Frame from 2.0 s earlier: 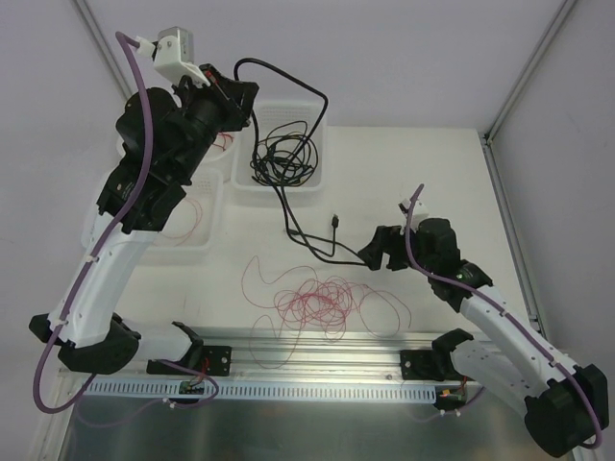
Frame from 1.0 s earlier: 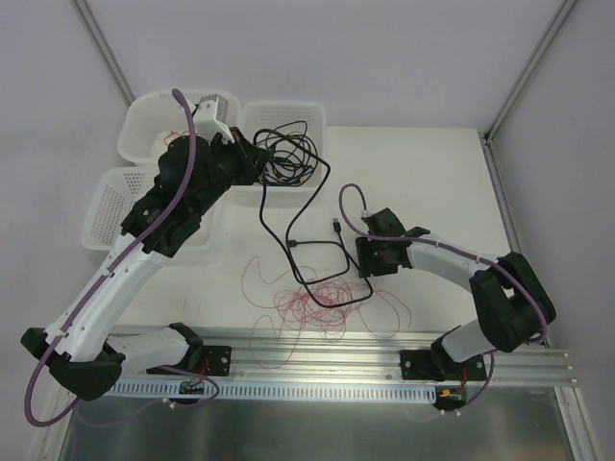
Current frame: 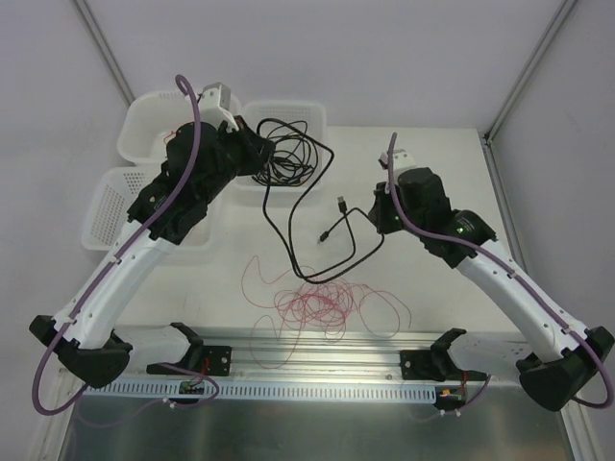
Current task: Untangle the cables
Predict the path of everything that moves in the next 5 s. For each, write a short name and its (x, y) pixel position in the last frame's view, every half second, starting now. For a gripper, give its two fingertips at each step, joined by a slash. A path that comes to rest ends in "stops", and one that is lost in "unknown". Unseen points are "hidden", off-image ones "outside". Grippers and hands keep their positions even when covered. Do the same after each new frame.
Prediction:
thick black USB cable: (311, 209) (312, 159) (313, 211) (313, 216) (313, 216) (319, 185) (316, 145) (296, 140) (290, 159) (293, 165) (287, 163)
robot's left gripper: (271, 142)/(273, 142) (276, 67)/(278, 67) (283, 122)/(285, 122) (275, 139)/(276, 139) (273, 138)/(275, 138) (283, 112)/(284, 112) (280, 49)/(282, 50) (279, 68)/(281, 68) (276, 104)/(278, 105) (269, 126)/(271, 126) (246, 122)/(276, 123)
robot's right gripper: (371, 214)/(371, 214) (352, 169)/(356, 168) (356, 252)/(372, 250) (360, 265)/(374, 264) (369, 267)/(370, 267) (375, 225)/(375, 225) (367, 160)/(368, 160) (325, 146)/(325, 146) (296, 141)/(311, 142) (341, 145)/(372, 143) (379, 208)/(413, 201)

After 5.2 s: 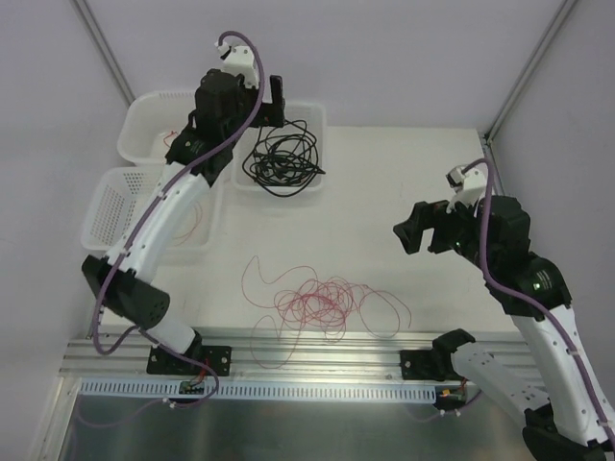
tangle of thin pink-red wire: (319, 306) (319, 306) (319, 306) (319, 306) (319, 306) (319, 306) (319, 306) (320, 307) (328, 308) (339, 306) (335, 293)
robot's left gripper: (246, 97)/(285, 102) (251, 176)/(284, 169) (264, 175)/(279, 162) (271, 163)/(272, 162) (273, 162)/(276, 160) (251, 161)/(280, 145) (275, 208)/(308, 211) (286, 287)/(318, 297) (311, 293)/(344, 304) (321, 296)/(348, 304) (330, 297)/(331, 297)
robot's right gripper: (396, 226)/(432, 218) (405, 261)/(439, 253) (407, 268)/(442, 260) (405, 272)/(439, 264) (403, 274)/(436, 265) (402, 275)/(435, 267) (403, 274)/(436, 268) (403, 276)/(436, 273) (407, 278)/(441, 275) stops

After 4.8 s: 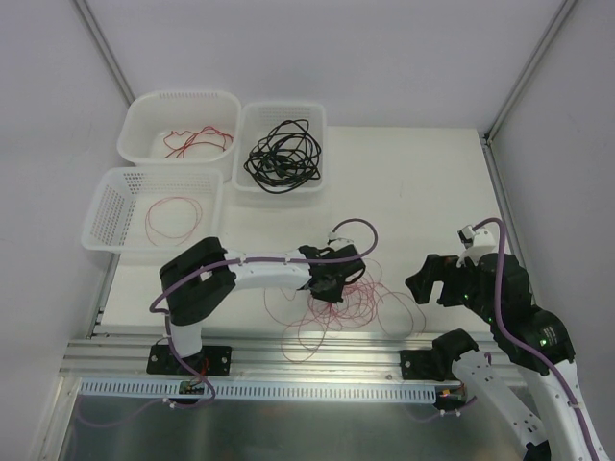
tangle of thin pink-red wire: (342, 303) (319, 269) (276, 190) (208, 199) (190, 222) (186, 226) (183, 225) stops
robot's left gripper: (332, 300)/(333, 300) (315, 245)/(316, 245) (254, 150)/(255, 150) (139, 147)/(140, 146) (133, 208)/(135, 206) (140, 192)/(175, 175) (223, 226)/(258, 224) (221, 213)/(250, 224) (227, 217)/(248, 223) (226, 224)/(242, 226) (231, 223)/(232, 224)

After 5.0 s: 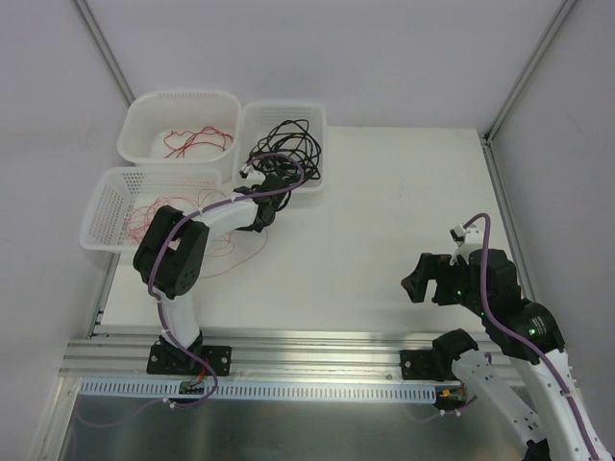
robot's left gripper: (231, 223)/(232, 224) (232, 196)/(233, 196) (151, 170)/(152, 170) (150, 221)/(172, 210) (198, 207)/(236, 210) (222, 224)/(240, 247) (225, 232)/(234, 250) (224, 237)/(227, 243) (229, 225)/(230, 226) (184, 172)/(185, 173) (167, 212)/(170, 212)

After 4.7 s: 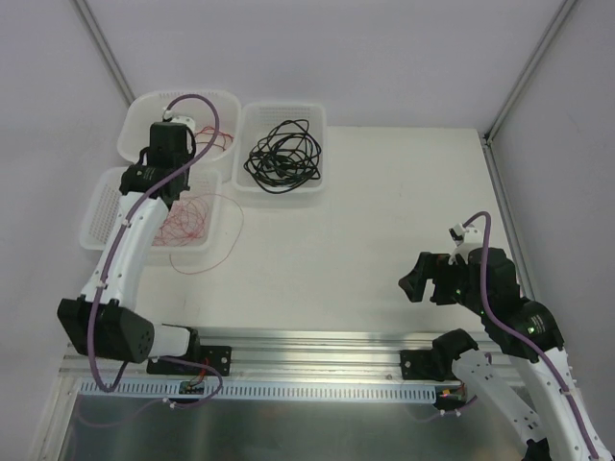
robot's left gripper: (169, 178)/(170, 179) (168, 216)/(174, 216) (157, 201)/(194, 195) (205, 215)/(241, 211) (227, 227)/(251, 224) (238, 226)/(246, 226) (240, 224)/(241, 224) (221, 166)/(222, 166) (141, 138)/(143, 138) (147, 186)/(148, 186) (134, 211)/(159, 202)

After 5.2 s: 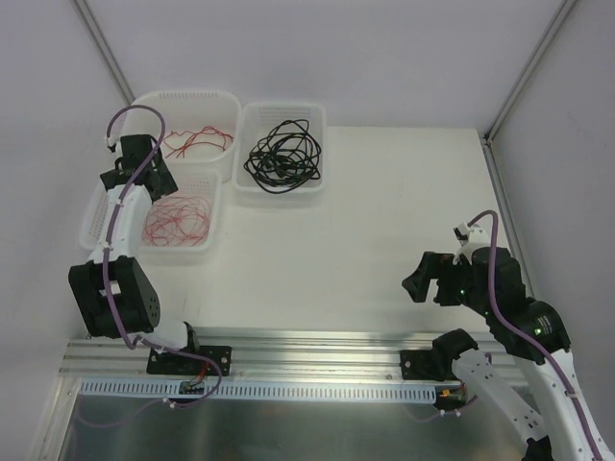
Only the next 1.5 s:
robot's left gripper: (129, 206)/(162, 192) (136, 193)/(174, 179) (139, 254)/(182, 249) (127, 289)/(169, 285)
robot's right gripper: (405, 281)/(438, 281) (423, 272)/(459, 271) (466, 277)/(509, 278) (476, 289)/(519, 291)

